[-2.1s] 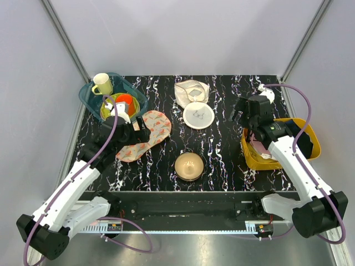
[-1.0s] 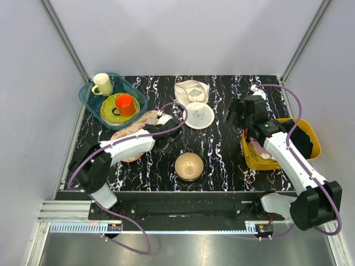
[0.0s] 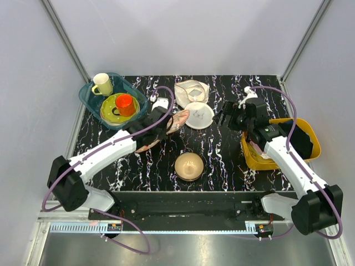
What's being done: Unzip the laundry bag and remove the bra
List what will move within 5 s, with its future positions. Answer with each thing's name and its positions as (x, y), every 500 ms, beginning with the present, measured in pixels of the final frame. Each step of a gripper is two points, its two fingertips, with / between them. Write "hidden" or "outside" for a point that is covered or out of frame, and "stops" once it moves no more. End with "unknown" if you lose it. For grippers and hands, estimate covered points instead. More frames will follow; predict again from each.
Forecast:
pink patterned laundry bag: (162, 131) (168, 132) (169, 132) (169, 133) (170, 134) (169, 136) (168, 138) (168, 138) (169, 138) (174, 137) (182, 135)
robot's left gripper: (161, 131)/(161, 131) (168, 135)/(168, 135) (171, 135)/(171, 135) (172, 135)/(172, 135) (173, 137)/(173, 137) (172, 140)/(172, 140) (170, 141)/(170, 141) (170, 142)/(170, 142) (171, 142)/(171, 142) (173, 140)/(173, 140) (163, 137)/(177, 140)
robot's right gripper: (213, 119)/(229, 122) (195, 128)/(204, 128) (190, 137)/(196, 136) (186, 136)/(192, 136) (190, 132)/(190, 132) (200, 135)/(200, 135) (209, 133)/(209, 133) (184, 139)/(190, 138) (185, 140)/(185, 140) (199, 136)/(199, 136) (201, 138)/(201, 138)

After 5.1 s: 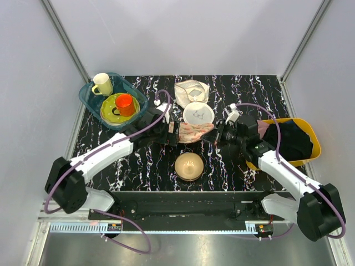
robot's left gripper: (162, 135)/(179, 140) (182, 133)/(196, 143) (188, 137)/(188, 137) (179, 134)/(179, 134) (179, 136)/(179, 136) stops
robot's right gripper: (202, 137)/(202, 137) (200, 133)/(200, 133) (208, 131)/(208, 131) (217, 126)/(217, 126) (206, 126)/(212, 128) (199, 123)/(203, 126) (200, 125)/(201, 126) (200, 126)/(202, 128) (202, 127)/(202, 127) (212, 125)/(212, 125) (209, 127)/(213, 129)

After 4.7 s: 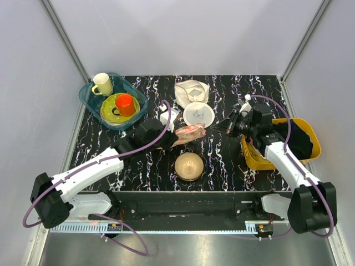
pink patterned laundry bag: (181, 136) (181, 136) (181, 136) (180, 136) (182, 136) (187, 132) (187, 135) (186, 136) (189, 135) (192, 135) (208, 133)
robot's left gripper: (177, 137)/(178, 137) (178, 137)/(178, 137) (178, 137)/(178, 137) (177, 138)/(178, 138) (177, 138)/(177, 138) (171, 135)/(186, 145) (179, 129)/(195, 140) (182, 127)/(199, 138) (193, 132)/(193, 132) (184, 133)/(184, 133) (172, 125)/(189, 135)
robot's right gripper: (212, 128)/(212, 128) (202, 127)/(205, 130) (198, 127)/(200, 129) (200, 128)/(200, 129) (204, 129)/(204, 129) (208, 128)/(208, 128) (201, 125)/(201, 125) (200, 126)/(200, 126) (207, 124)/(207, 124) (211, 128)/(211, 128) (215, 119)/(215, 119)

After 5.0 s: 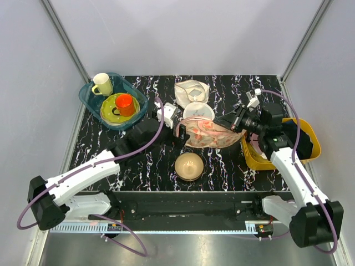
pink patterned laundry bag: (210, 133) (206, 134) (202, 133) (193, 137) (190, 137) (192, 141) (192, 142) (193, 141) (186, 142) (179, 143) (175, 138)
robot's left gripper: (172, 125)/(189, 135) (187, 118)/(202, 131) (203, 132)/(203, 133) (180, 138)/(180, 138) (171, 136)/(172, 136) (187, 113)/(203, 125) (201, 129)/(211, 140) (199, 136)/(199, 136) (187, 131)/(187, 131) (181, 130)/(181, 130) (176, 123)/(176, 123)
robot's right gripper: (214, 121)/(214, 121) (212, 127)/(212, 127) (213, 129)/(213, 129) (211, 128)/(211, 128) (214, 127)/(214, 127) (215, 128)/(215, 128) (215, 129)/(215, 129) (225, 126)/(225, 126) (222, 128)/(222, 128) (214, 133)/(214, 133) (212, 131)/(212, 131)

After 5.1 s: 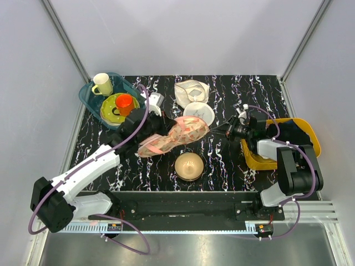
pink patterned laundry bag: (174, 136) (170, 130) (173, 128) (184, 136) (186, 148) (186, 148) (185, 147) (183, 145) stops
robot's left gripper: (175, 121)/(175, 121) (173, 113)/(173, 113) (174, 111)/(174, 111) (192, 130)/(199, 132) (178, 133)/(193, 140) (186, 146)/(196, 155) (188, 146)/(189, 147) (179, 123)/(179, 123) (183, 120)/(183, 120) stops
robot's right gripper: (211, 131)/(211, 131) (210, 126)/(210, 126) (209, 130)/(216, 135) (224, 120)/(236, 126) (225, 125)/(237, 131) (223, 126)/(235, 131) (226, 124)/(238, 130) (221, 124)/(232, 129) (203, 135)/(214, 139) (201, 137)/(204, 138) (201, 142)/(207, 144)

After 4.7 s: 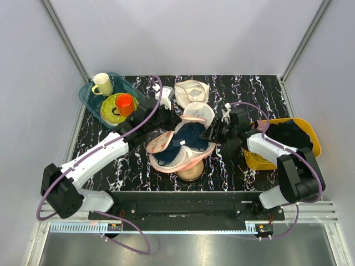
pink patterned laundry bag: (181, 145) (181, 145) (173, 141) (166, 139) (167, 140) (168, 142) stops
navy blue bra: (182, 143) (183, 143) (204, 124) (238, 109) (264, 106) (269, 117) (272, 127) (280, 126) (287, 125) (283, 128) (280, 132)
robot's left gripper: (181, 119)/(181, 119) (180, 120)/(180, 120) (167, 115)/(167, 115) (164, 116)/(164, 116) (165, 118)/(165, 118) (165, 119)/(165, 119) (167, 123)/(167, 123) (169, 125)/(169, 125) stops
robot's right gripper: (201, 137)/(206, 139) (205, 142)/(205, 142) (220, 119)/(220, 119) (257, 91)/(257, 91) (287, 93)/(287, 93) (301, 115)/(301, 115) (287, 143)/(287, 143) (300, 135)/(300, 135) (314, 130)/(314, 130) (294, 139)/(294, 139) (298, 120)/(306, 132)

